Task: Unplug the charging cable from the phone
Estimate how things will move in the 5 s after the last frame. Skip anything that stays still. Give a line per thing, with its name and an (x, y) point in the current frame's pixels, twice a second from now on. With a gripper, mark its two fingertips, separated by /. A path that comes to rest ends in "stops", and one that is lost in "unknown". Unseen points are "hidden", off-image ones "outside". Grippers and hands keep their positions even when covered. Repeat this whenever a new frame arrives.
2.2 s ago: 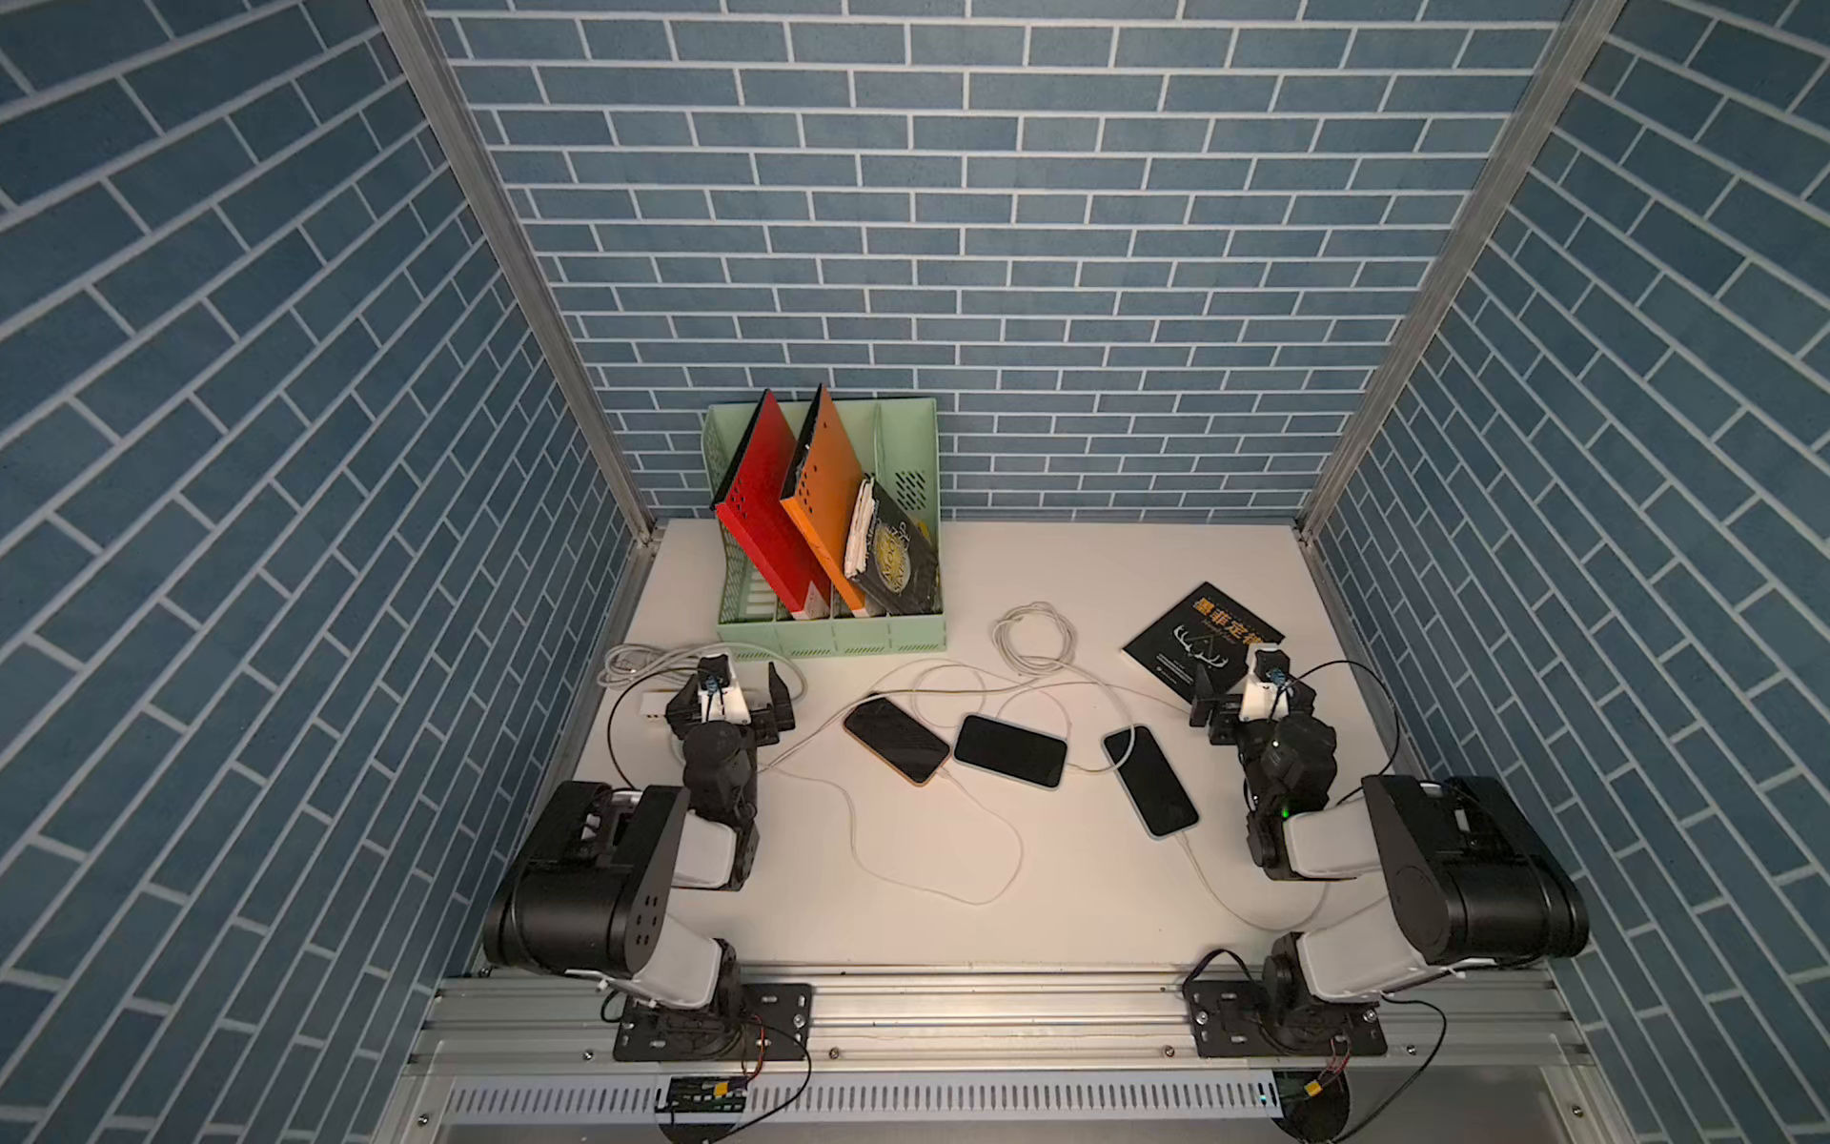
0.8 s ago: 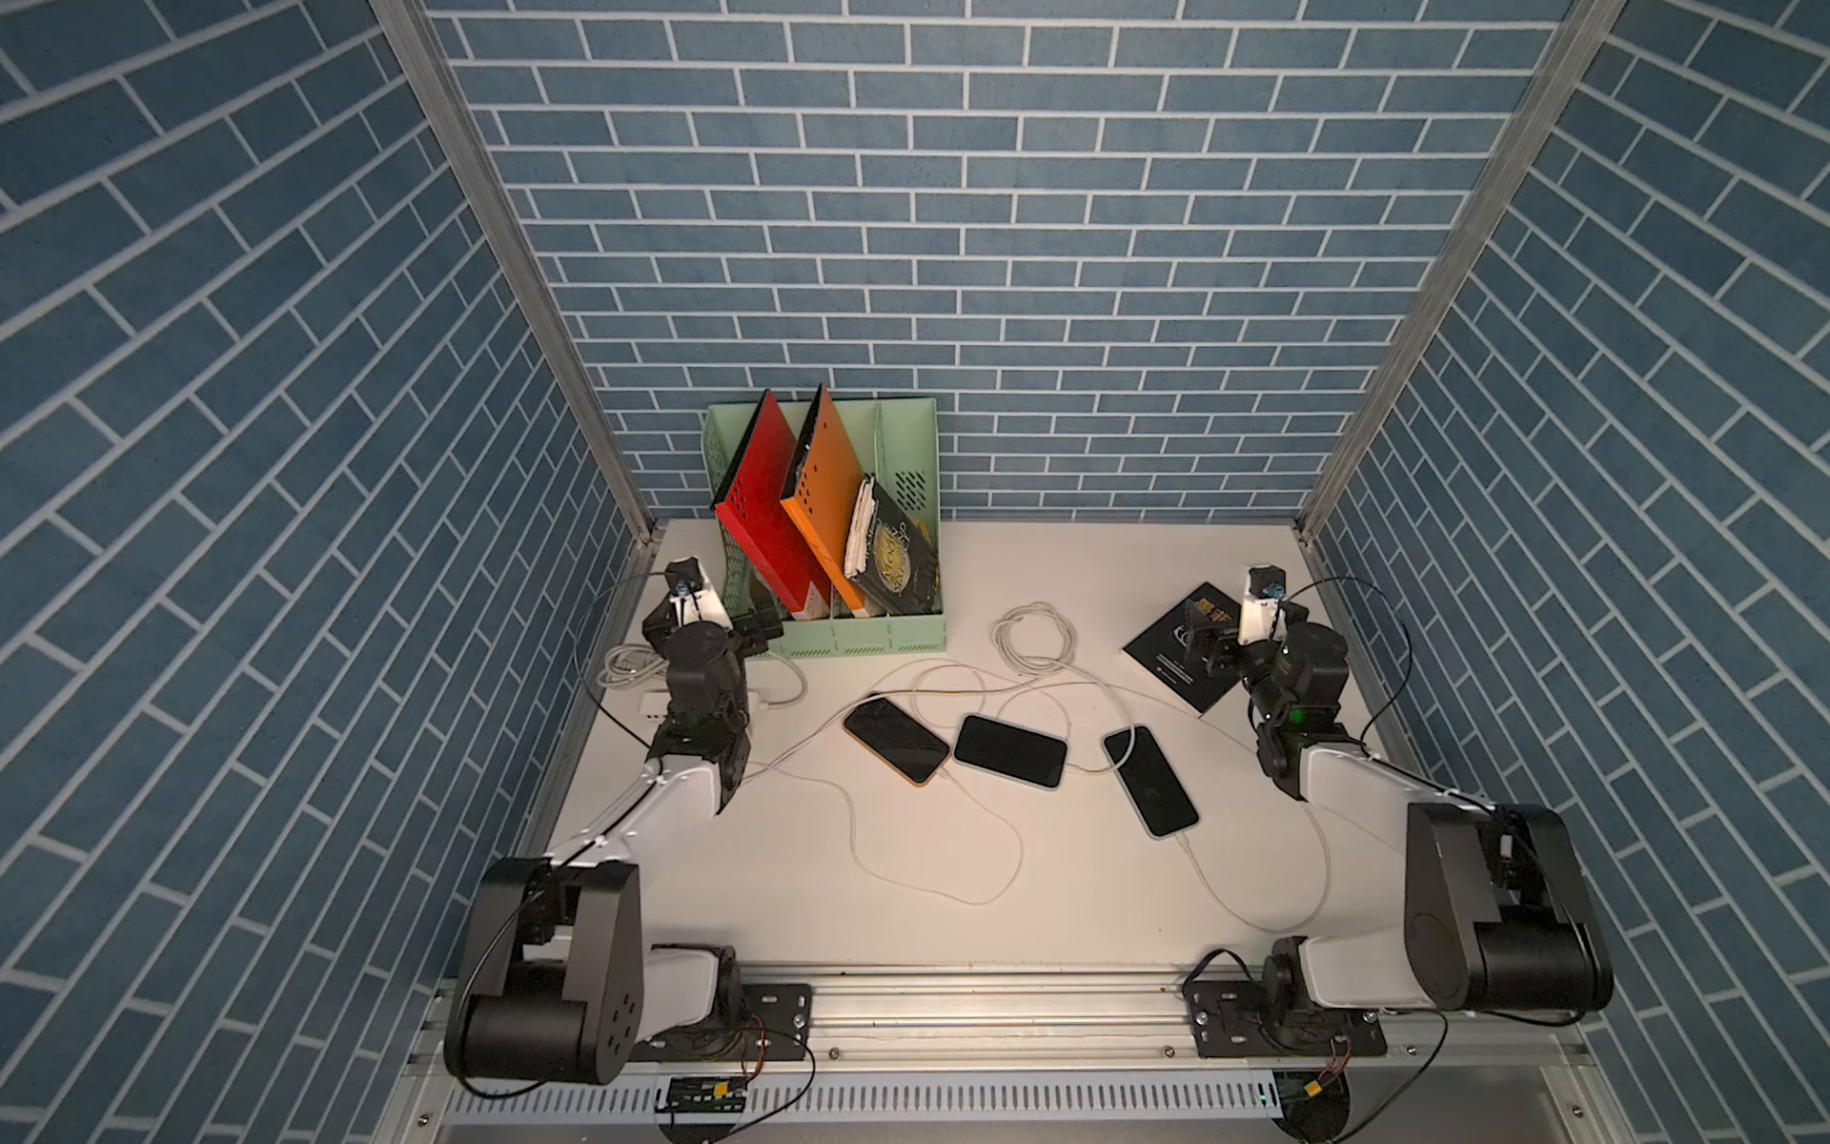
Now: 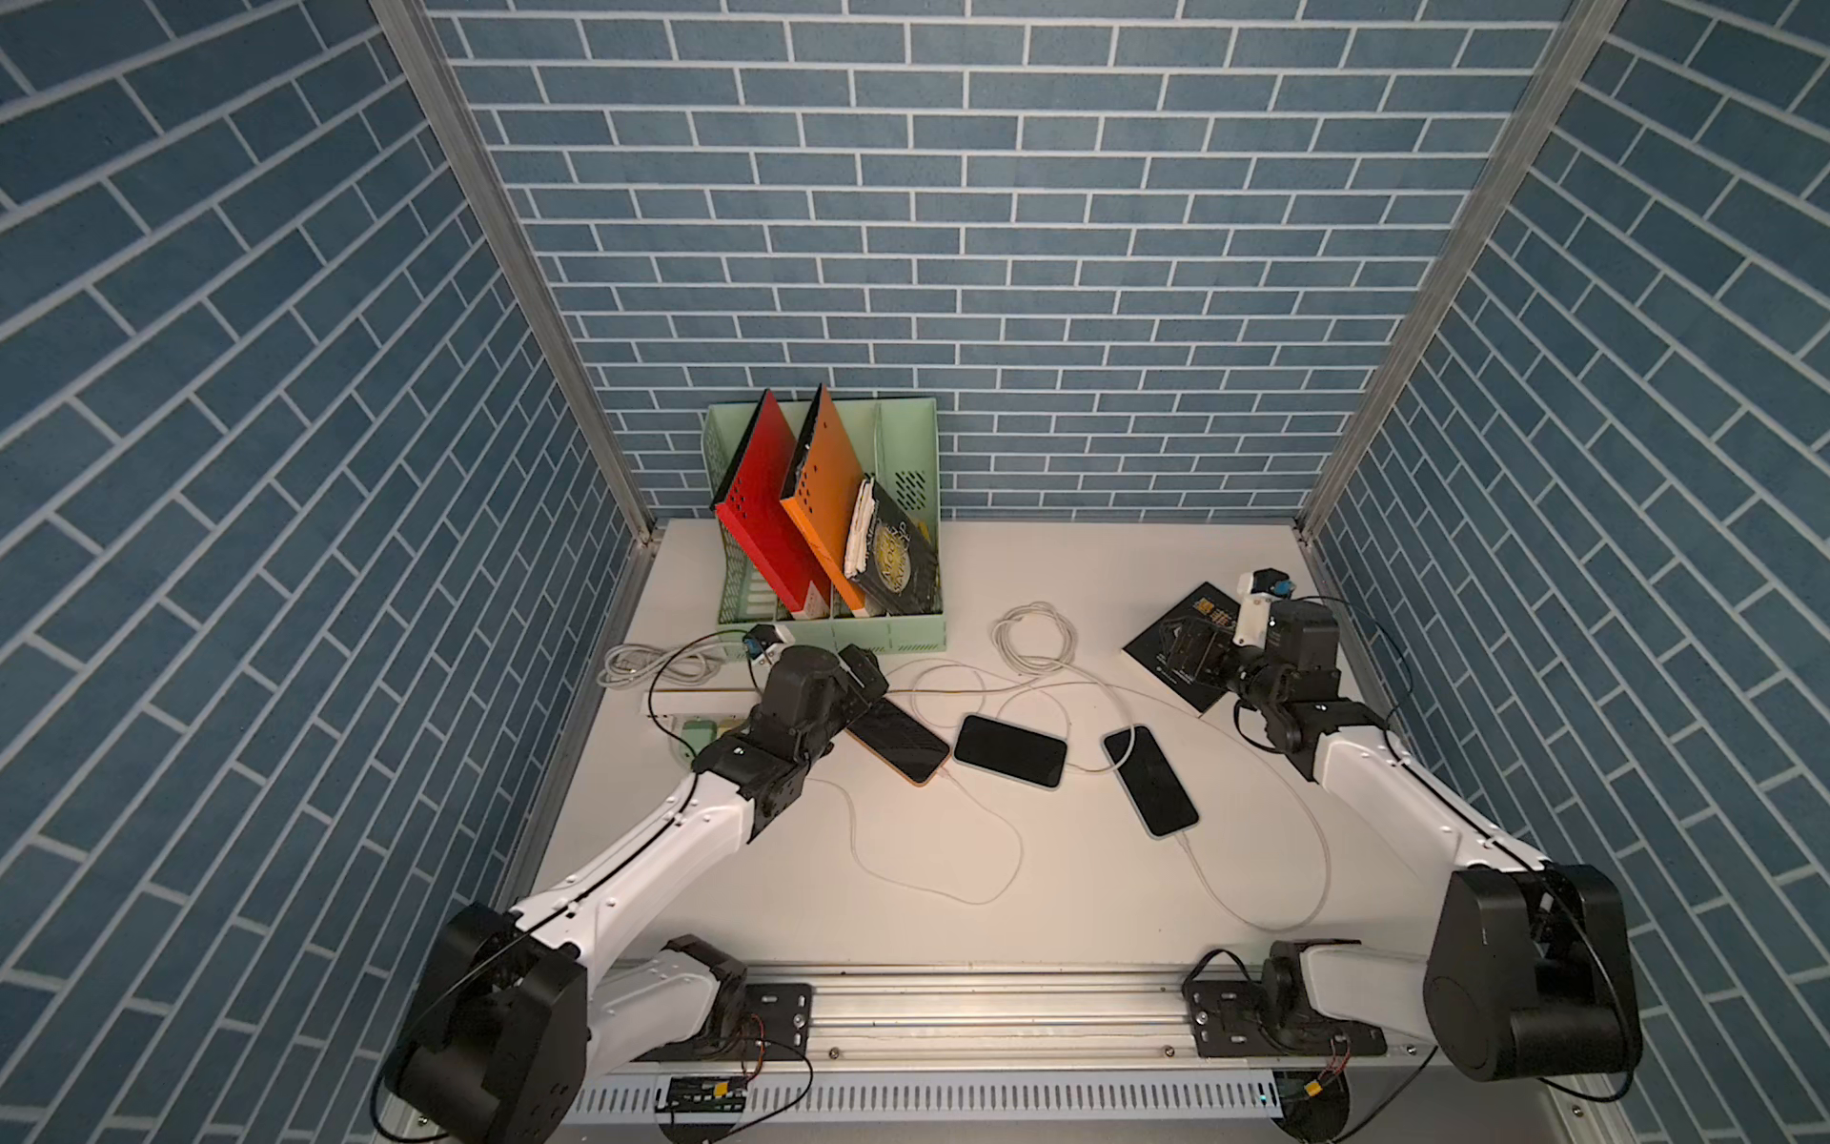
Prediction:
robot's left gripper: (820, 698)/(872, 656) (882, 742)/(935, 697) (883, 753)/(938, 713) (884, 758)/(940, 719) (881, 760)/(938, 721) (883, 767)/(940, 731) (878, 773)/(934, 739) (859, 776)/(919, 742) stops
robot's right gripper: (1162, 626)/(1220, 645) (1110, 694)/(1170, 703) (1120, 718)/(1180, 730) stops

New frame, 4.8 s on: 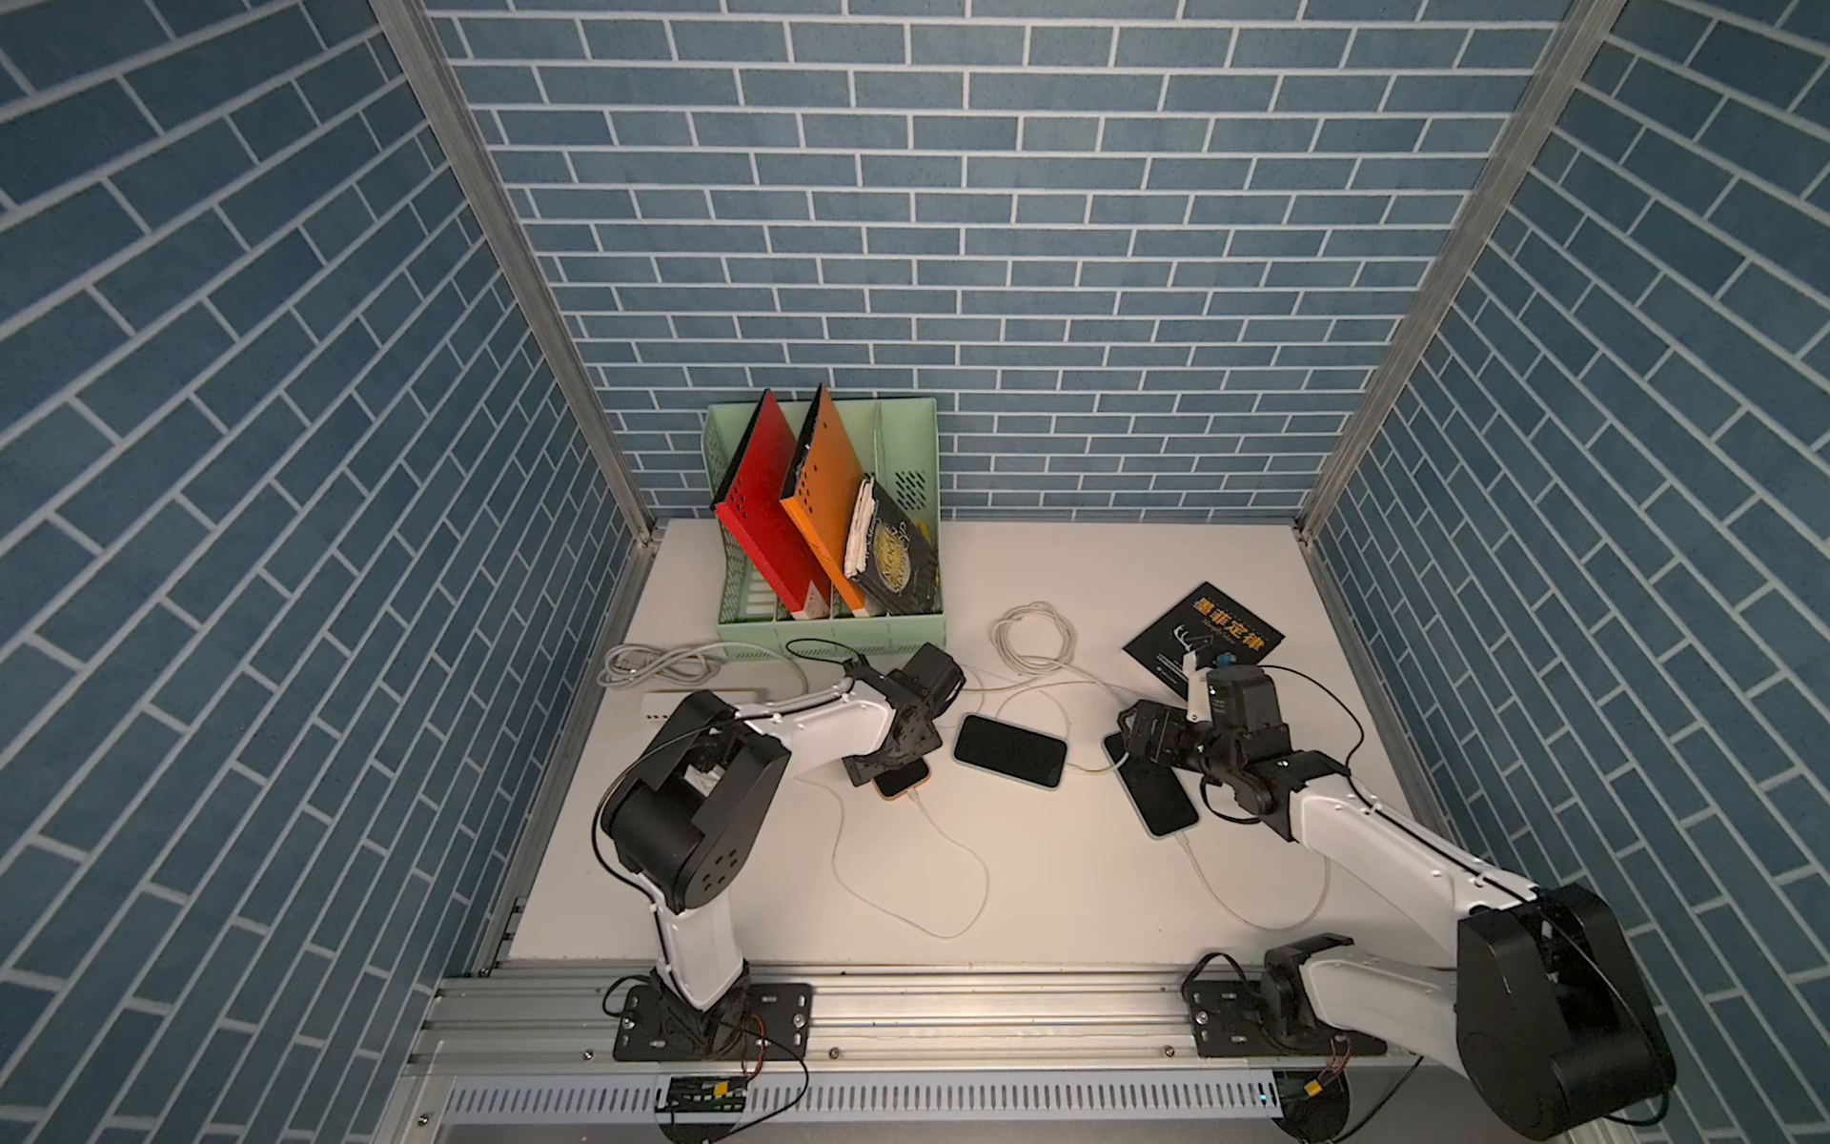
phone with pink case: (884, 752) (886, 749) (889, 741) (898, 707) (897, 746) (909, 718) (919, 685) stops
pinkish white charging cable: (892, 852) (892, 855) (892, 855) (911, 823) (899, 847) (908, 832) (916, 813) stops
robot's left gripper: (863, 762)/(911, 739) (865, 762)/(915, 738) (873, 754)/(923, 731) (880, 712)/(932, 689) (872, 769)/(925, 749) (888, 741)/(942, 721) (904, 681)/(958, 662) (899, 687)/(954, 668) (897, 683)/(952, 662) stops
robot's right gripper: (1120, 719)/(1179, 734) (1119, 718)/(1179, 735) (1114, 722)/(1170, 737) (1060, 719)/(1108, 721) (1060, 720)/(1109, 721) (1057, 723)/(1103, 724) (1002, 746)/(1031, 734) (967, 741)/(988, 729) (946, 743)/(962, 734) (946, 740)/(952, 737) (945, 738)/(946, 737)

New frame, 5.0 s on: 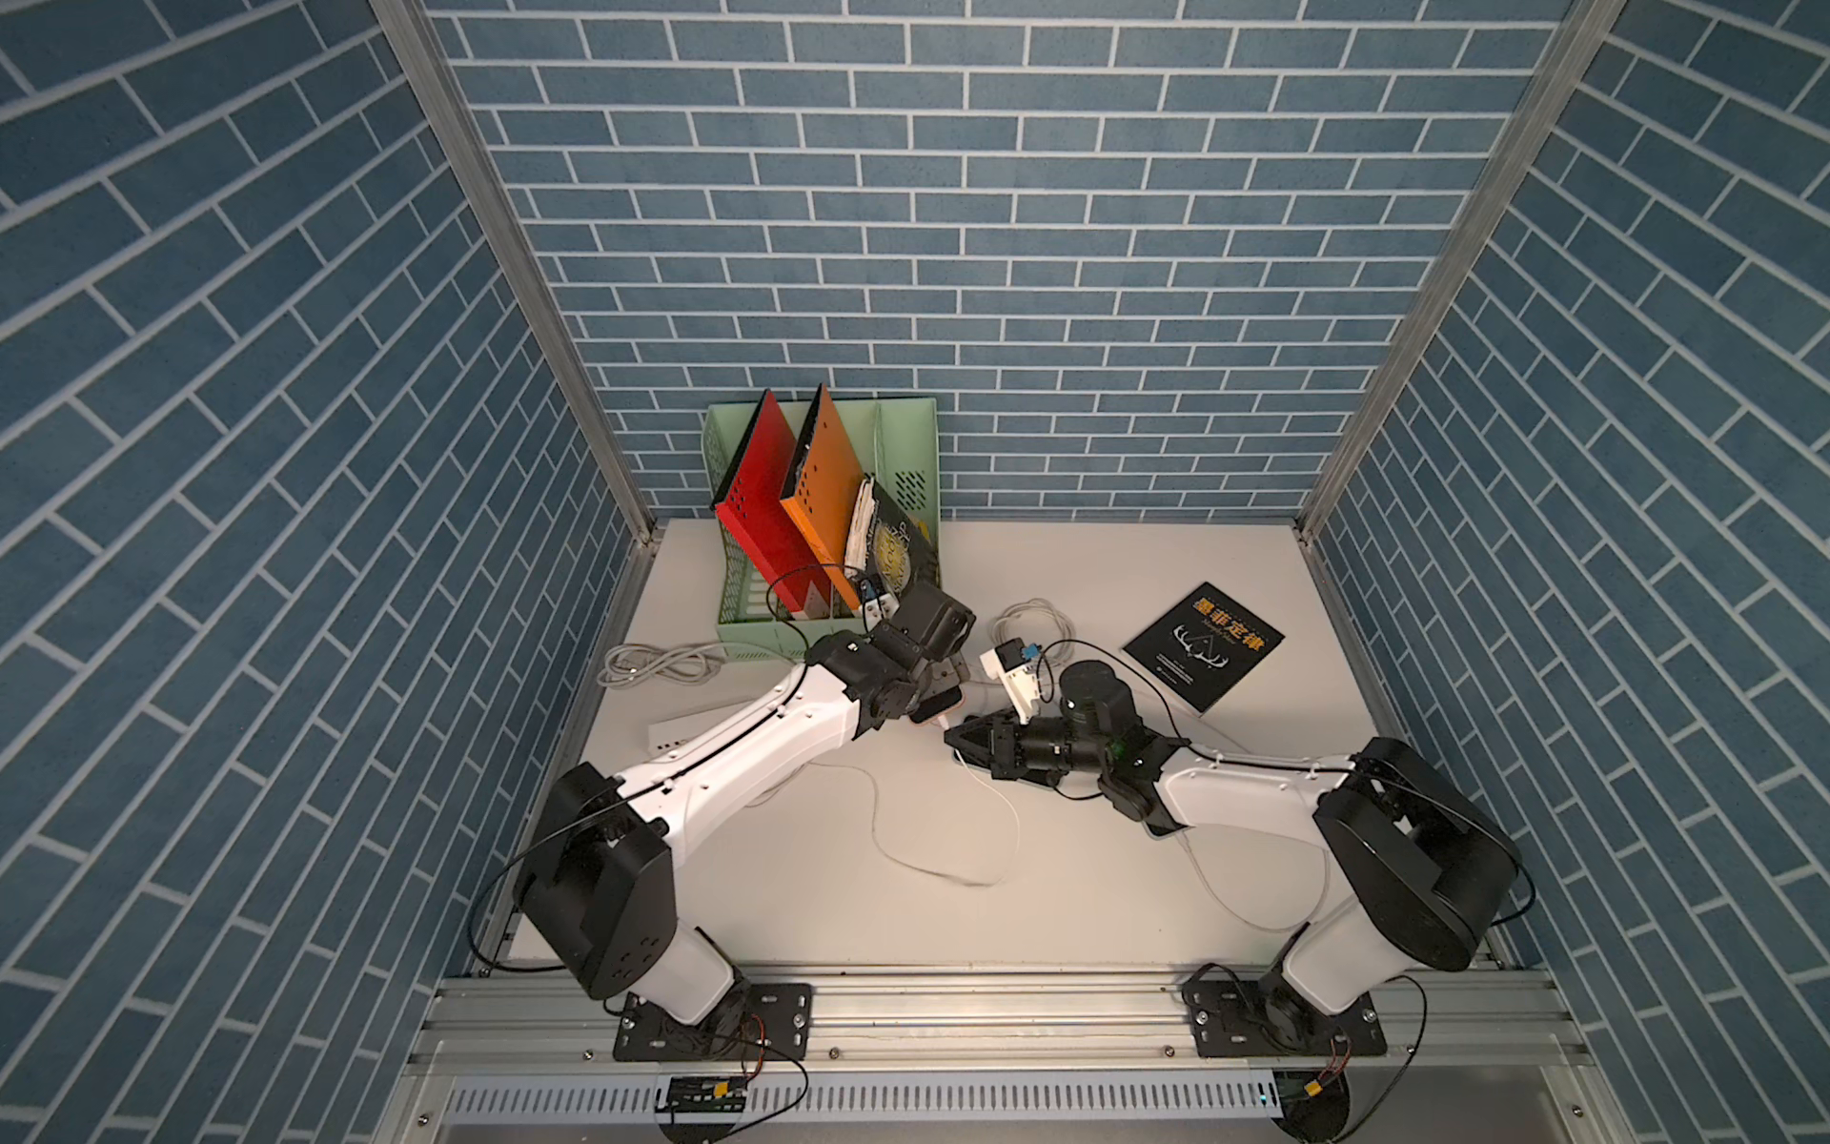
phone with pink case: (909, 675) (907, 673) (893, 663) (869, 686) (845, 717) (838, 740) (850, 766) (863, 789) stops
pinkish white charging cable: (915, 809) (915, 809) (915, 812) (929, 761) (945, 698) (955, 676) stops
robot's left gripper: (892, 678)/(946, 654) (889, 677)/(942, 651) (866, 663)/(918, 635) (823, 692)/(877, 661) (803, 726)/(857, 695) (806, 743)/(860, 713) (821, 773)/(876, 748) (843, 807)/(901, 799) (845, 807)/(902, 809) (840, 797)/(908, 798) (856, 754)/(922, 746)
robot's right gripper: (945, 738)/(946, 737) (944, 736)/(946, 735) (952, 754)/(953, 753) (1011, 563)/(1013, 563) (1017, 515)/(1019, 515) (1071, 515)/(1073, 515) (1078, 542)/(1107, 556) (1090, 558)/(1137, 572) (1086, 624)/(1136, 631) (1072, 672)/(1123, 674) (1056, 701)/(1110, 695)

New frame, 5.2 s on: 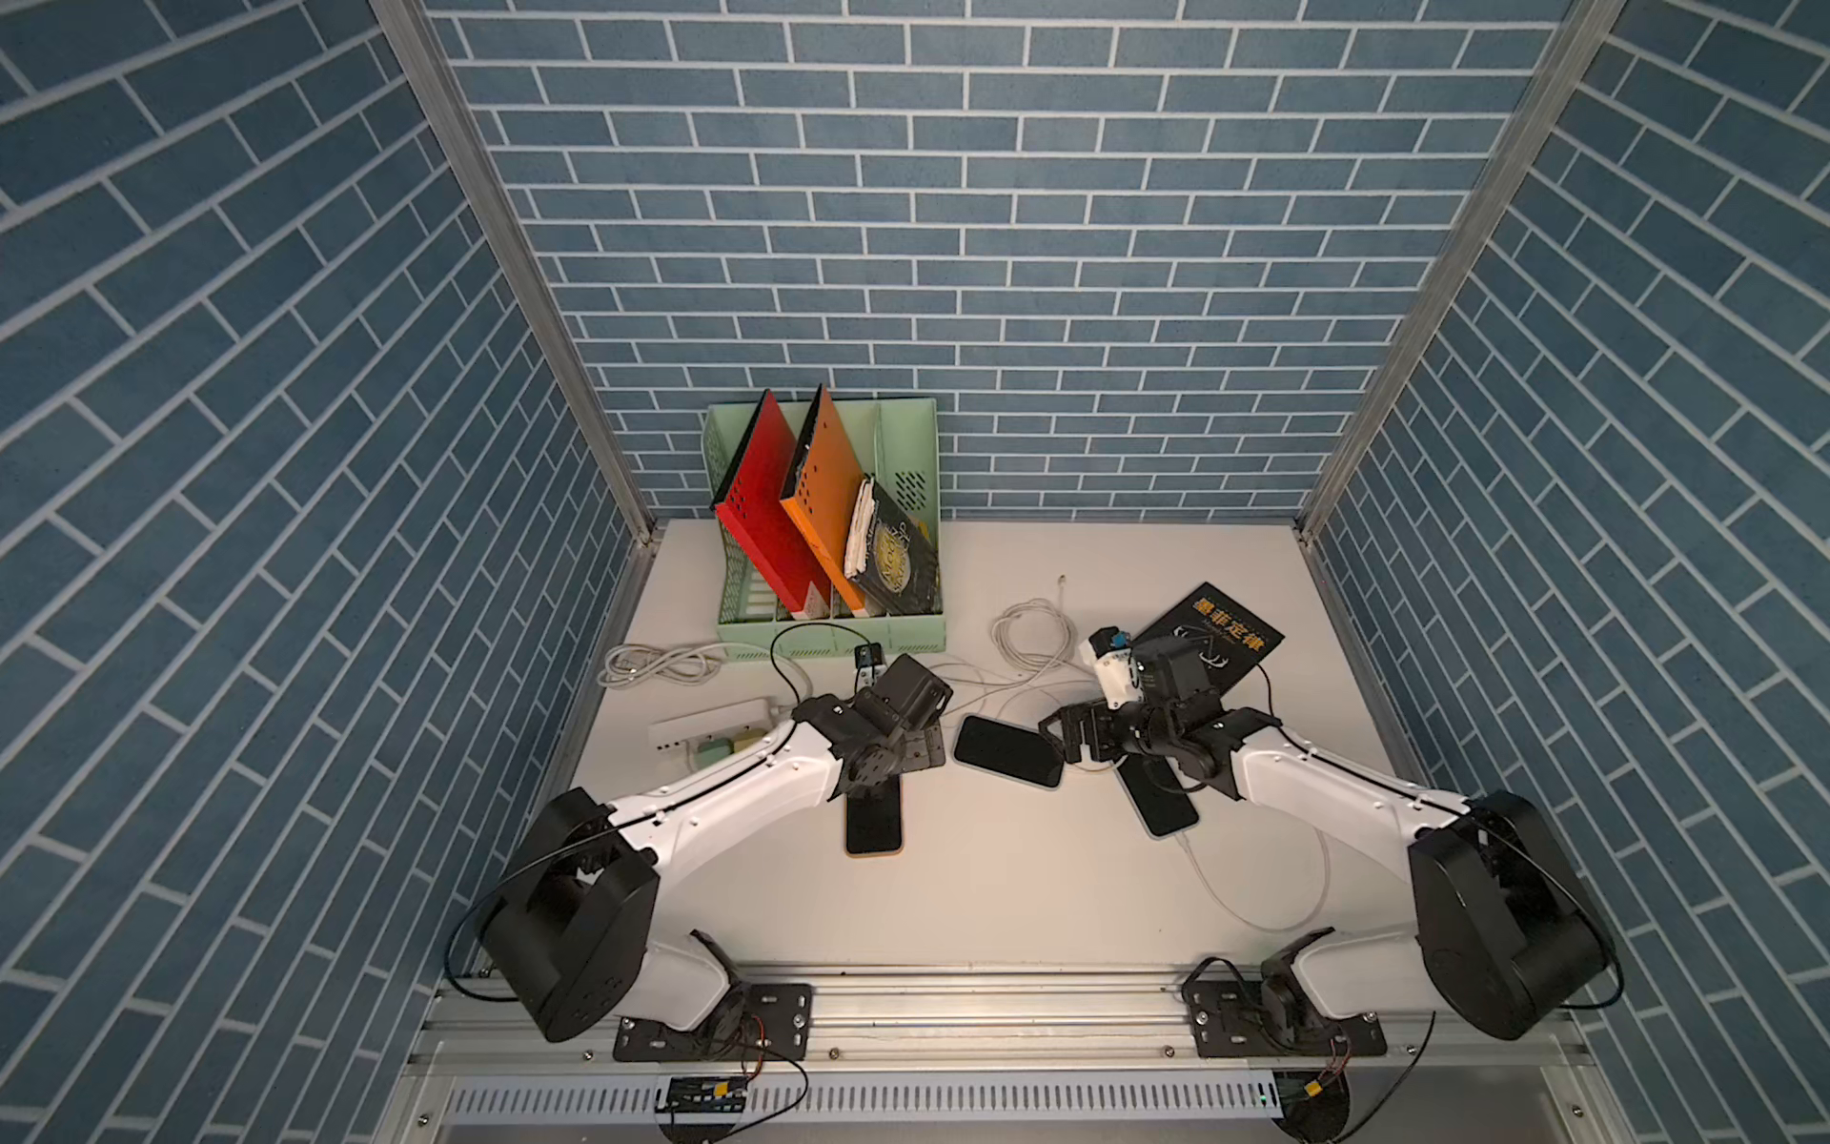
phone with pale blue case: (1009, 749) (1009, 749) (1001, 762) (991, 777) (987, 784) (987, 785) (985, 785) (982, 784) (1001, 722) (1031, 643) (1063, 613)
robot's left gripper: (861, 749)/(927, 738) (860, 748)/(926, 734) (844, 755)/(909, 738) (849, 755)/(913, 738) (839, 760)/(902, 742) (834, 762)/(897, 743) (837, 762)/(899, 742) (837, 761)/(898, 742) (837, 748)/(899, 728) (868, 714)/(922, 698) (965, 685)/(1008, 681)
robot's right gripper: (1040, 728)/(1093, 714) (1012, 735)/(1062, 716) (992, 766)/(1038, 742) (985, 804)/(1030, 765) (986, 788)/(1019, 728) (997, 828)/(1016, 762) (983, 814)/(998, 760) (980, 814)/(994, 764) (983, 748)/(1010, 705) (1010, 652)/(1053, 636) (1042, 613)/(1084, 624)

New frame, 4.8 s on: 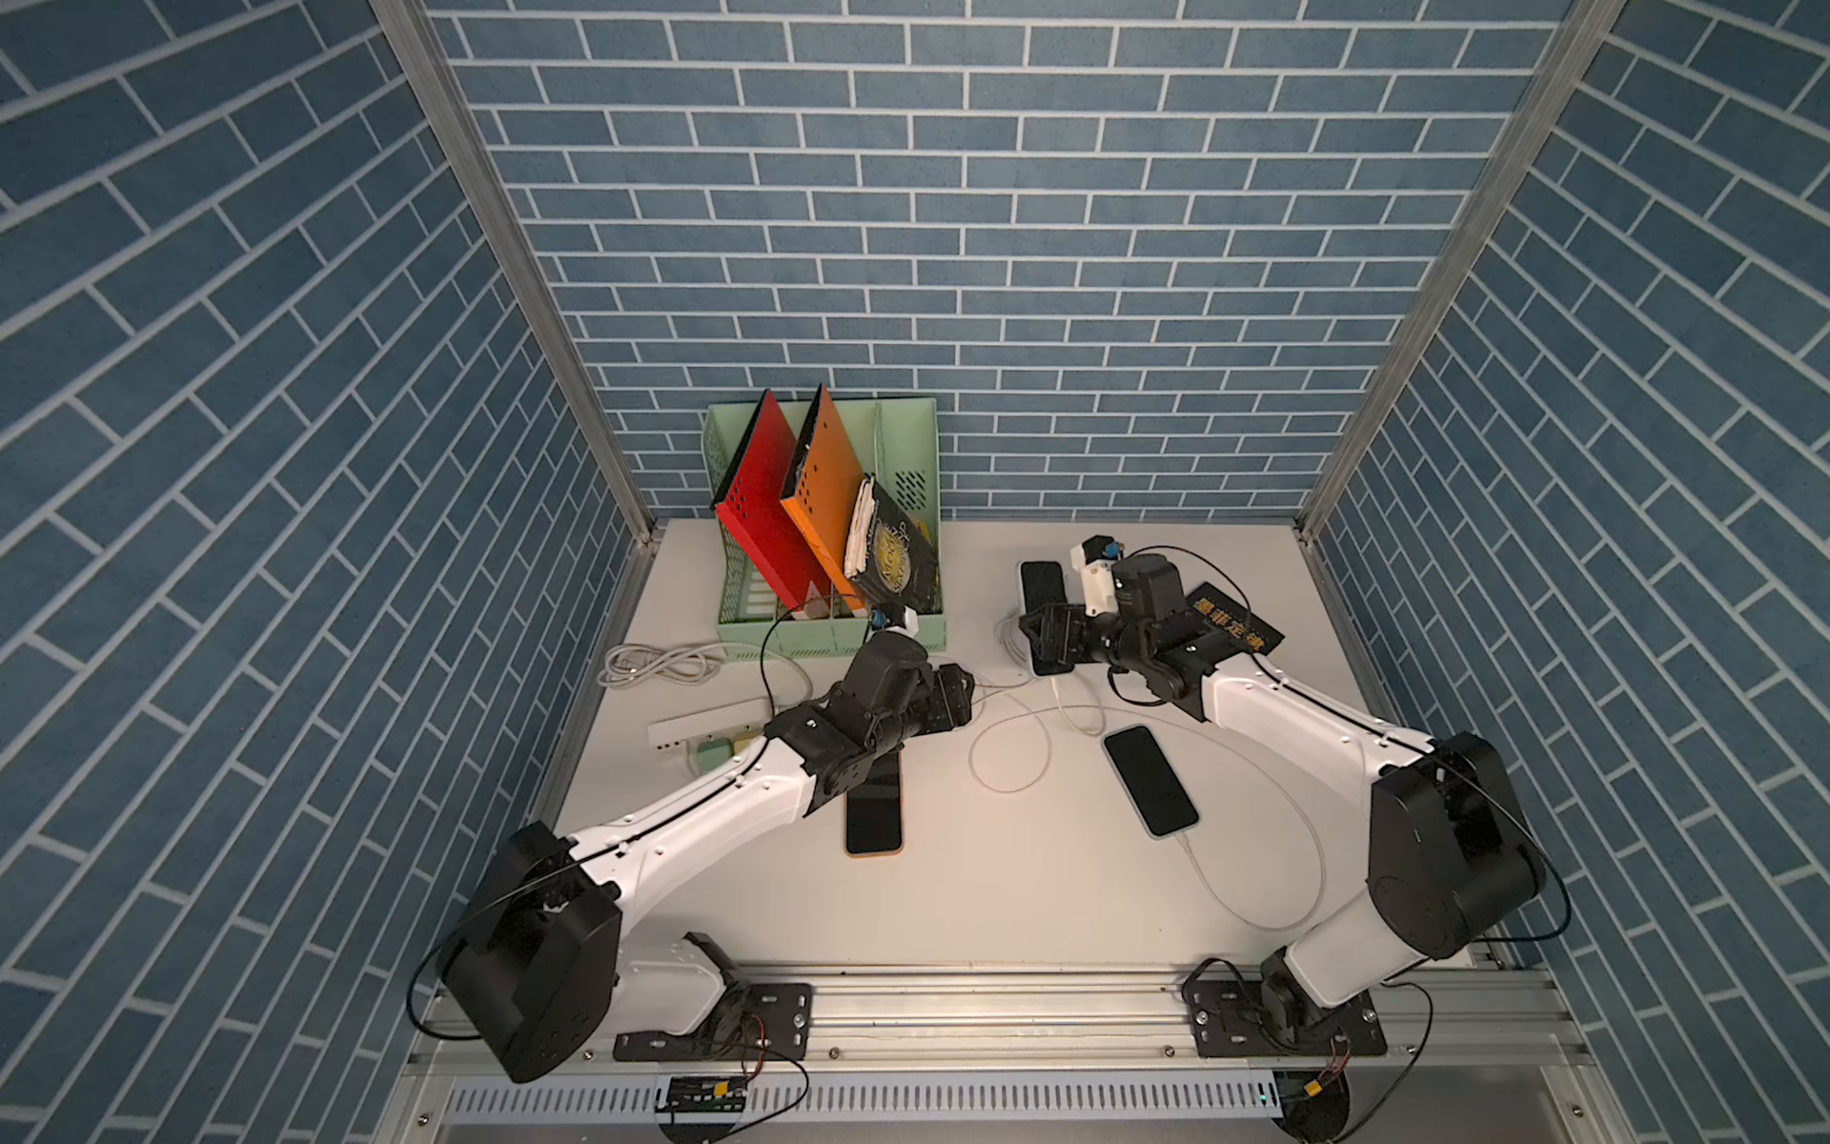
phone with pale blue case: (1047, 618) (1087, 606) (1098, 601) (1099, 601) (1100, 601) (1101, 601) (1101, 602) (1101, 603) (1101, 603) (1104, 601) (1127, 594)
robot's left gripper: (926, 690)/(973, 681) (1007, 685)/(1044, 685) (1044, 689)/(1075, 690) (1056, 682)/(1078, 684) (1061, 680)/(1073, 682) (1063, 682)/(1070, 683) stops
robot's right gripper: (1023, 621)/(1066, 621) (1061, 600)/(1101, 619) (1073, 591)/(1111, 615) (1075, 590)/(1112, 615) (1076, 591)/(1112, 616) (1078, 589)/(1113, 615) (1078, 591)/(1113, 617) (1079, 591)/(1113, 617) (1079, 591)/(1113, 617) (1080, 588)/(1113, 615) (1094, 578)/(1126, 606)

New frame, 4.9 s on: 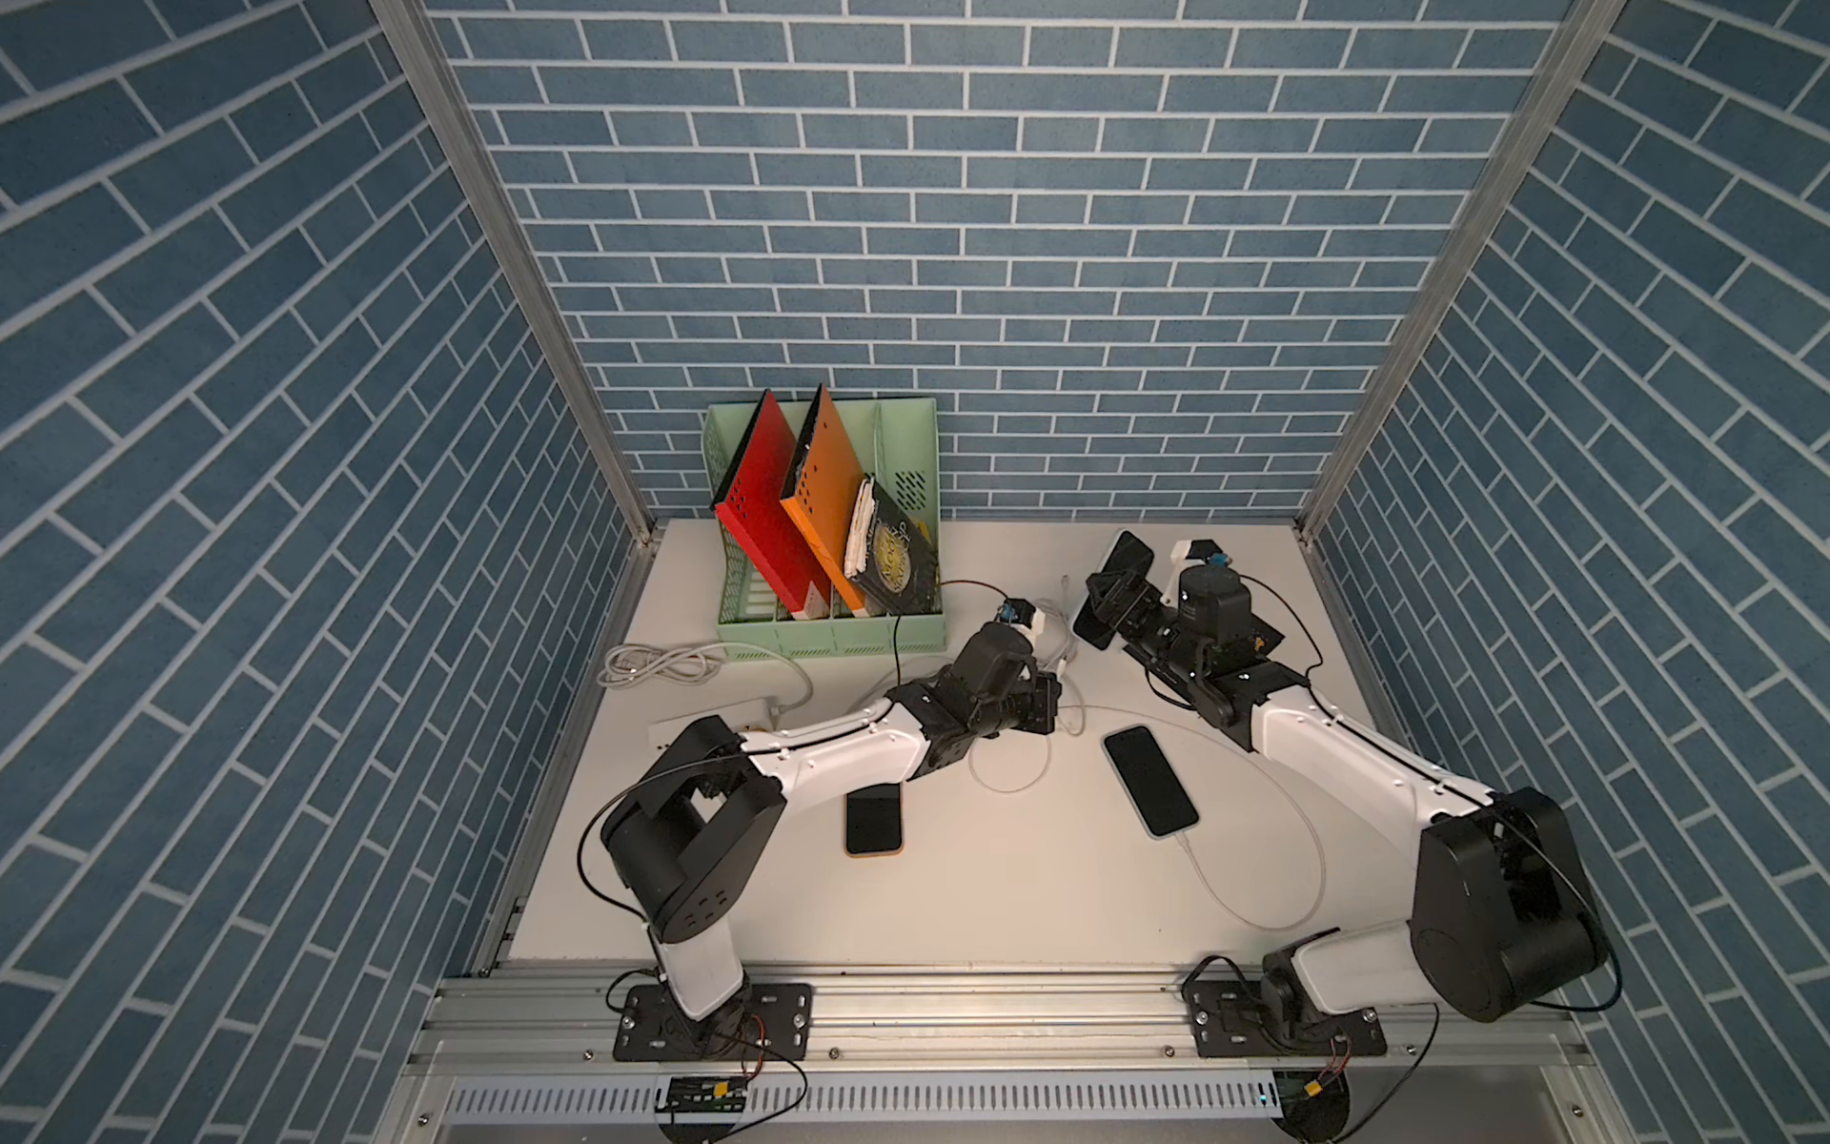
phone with pale blue case: (1115, 589) (1172, 612) (1203, 646) (1235, 680) (1171, 708) (1083, 736) (995, 764) (972, 787) (958, 799) stops
robot's left gripper: (1057, 688)/(1060, 689) (1081, 647)/(1084, 647) (1112, 635)/(1115, 635) (1108, 640)/(1147, 641) (1095, 627)/(1142, 629) (982, 659)/(1032, 658) (863, 700)/(913, 685) (843, 718)/(893, 701) (829, 734)/(878, 716) stops
robot's right gripper: (1093, 578)/(1125, 606) (1149, 601)/(1181, 631) (1206, 659)/(1238, 694) (1216, 673)/(1248, 708) (1224, 671)/(1259, 705) (1125, 661)/(1168, 675) (971, 772)/(1013, 764) (933, 804)/(977, 795) (935, 806)/(982, 799) stops

